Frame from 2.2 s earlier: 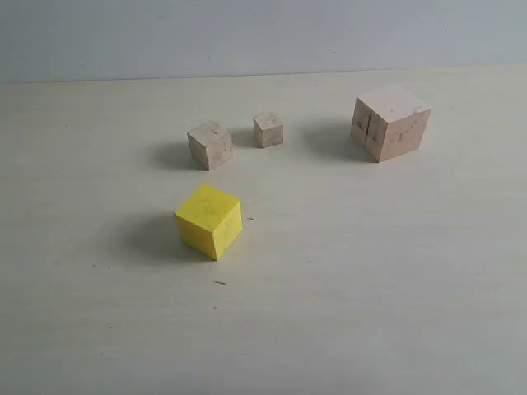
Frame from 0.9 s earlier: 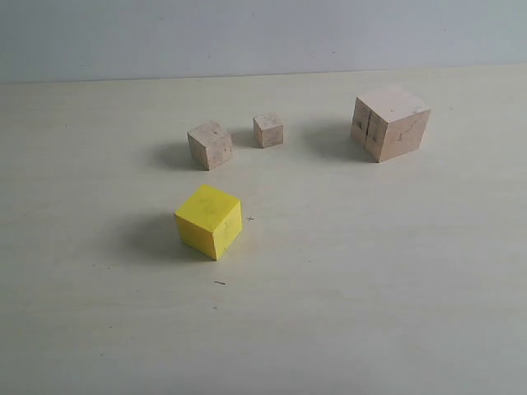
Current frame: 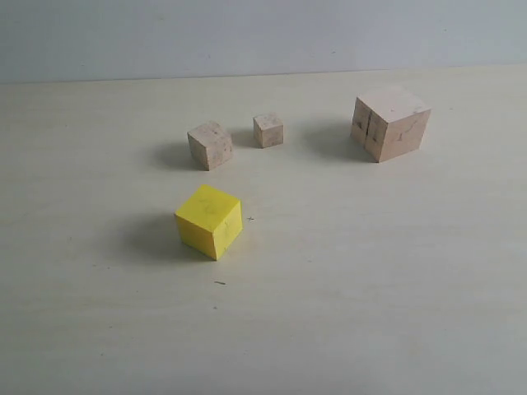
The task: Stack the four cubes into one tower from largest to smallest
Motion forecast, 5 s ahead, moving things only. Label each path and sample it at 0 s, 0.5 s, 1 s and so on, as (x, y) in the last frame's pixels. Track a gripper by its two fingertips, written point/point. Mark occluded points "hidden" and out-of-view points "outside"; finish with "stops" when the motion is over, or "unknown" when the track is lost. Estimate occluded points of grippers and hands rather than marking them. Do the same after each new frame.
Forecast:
robot's right gripper: outside outside outside outside outside outside outside outside outside (488, 87)/(488, 87) (420, 78)/(477, 70)

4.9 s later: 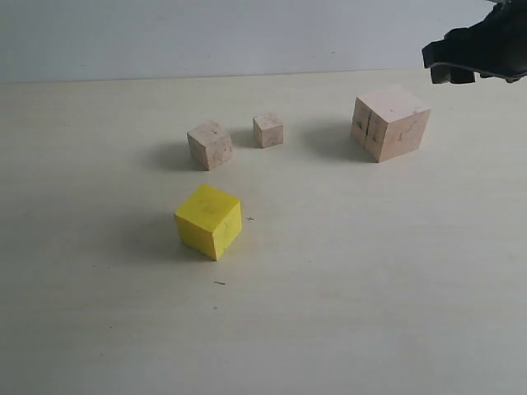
large wooden cube: (390, 123) (390, 123) (390, 123) (390, 123) (390, 123) (390, 123) (389, 122) (399, 96) (409, 74) (348, 84) (351, 123)
robot's right gripper: (429, 77)/(476, 72) (396, 88)/(463, 71) (383, 90)/(445, 75) (374, 108)/(432, 93) (361, 116)/(417, 98) (359, 136)/(411, 119) (363, 134)/(406, 121) (369, 104)/(418, 98) (371, 81)/(428, 78) (311, 90)/(370, 85) (312, 129)/(374, 123)

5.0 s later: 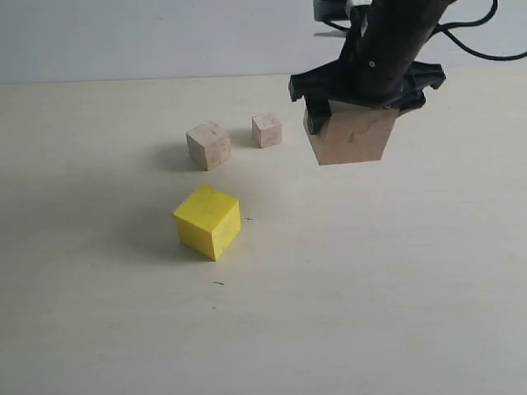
large wooden cube: (351, 123) (336, 160) (324, 187) (318, 199) (316, 207) stops
robot's right gripper: (312, 129)/(374, 123) (285, 173)/(348, 165) (289, 192)/(351, 189) (284, 202)/(345, 197) (283, 220)/(343, 213) (275, 215)/(349, 207) (286, 157)/(370, 143) (384, 55)/(481, 18) outside outside outside

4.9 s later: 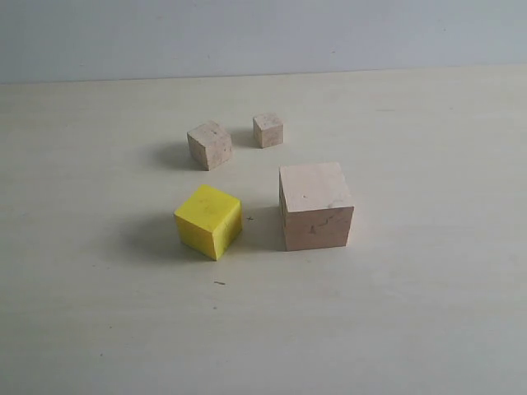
yellow cube: (208, 221) (208, 221) (208, 221) (208, 221) (208, 221) (208, 221) (208, 221) (208, 221) (208, 221) (208, 221) (203, 193)
robot's left gripper: outside outside outside outside outside outside (14, 179)/(82, 200) (137, 167)/(192, 193) (179, 176)/(237, 207) (180, 197)/(236, 229) (182, 202)/(223, 223)

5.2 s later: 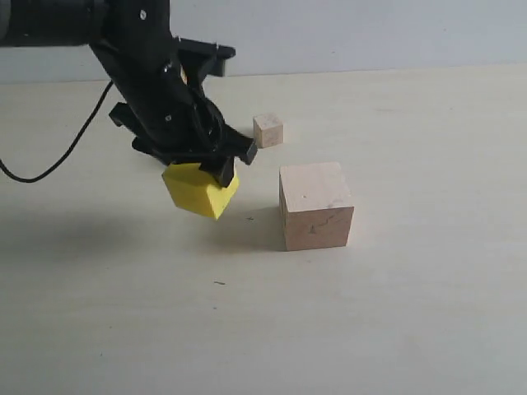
yellow cube: (201, 181) (272, 135) (302, 144) (316, 158) (318, 161) (319, 162) (316, 160) (313, 159) (312, 161) stops
robot's left gripper: (181, 168)/(228, 183) (240, 127)/(300, 133) (277, 133)/(334, 129) (287, 156)/(341, 149) (291, 159)/(345, 151) (291, 159)/(346, 152) (290, 158)/(344, 151) (287, 154)/(341, 147) (284, 162)/(338, 156) (286, 166)/(341, 160) (287, 134)/(367, 126)

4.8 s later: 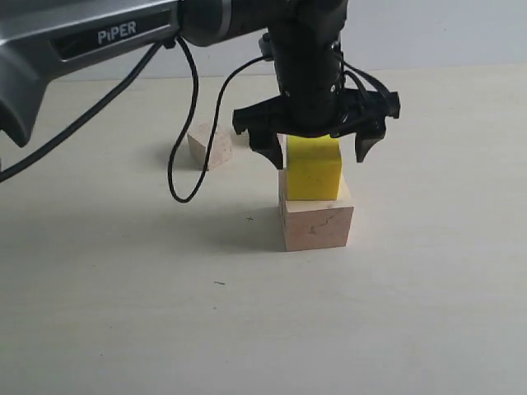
robot's left gripper: (283, 165)/(358, 158) (268, 71)/(353, 71) (193, 64)/(273, 88) (181, 161)/(191, 162) (250, 174)/(252, 173) (275, 170)/(277, 170) (282, 180)/(284, 179) (291, 181)/(293, 181) (251, 182)/(253, 182) (179, 167)/(181, 167) (107, 143)/(109, 143)
robot's right gripper: outside outside (499, 137)/(506, 134) (423, 178)/(424, 178) (402, 178)/(403, 178) (362, 179)/(362, 179) (361, 176)/(361, 176) (360, 175)/(361, 175) (375, 173)/(376, 173) (372, 208)/(373, 208) (343, 212)/(344, 212)

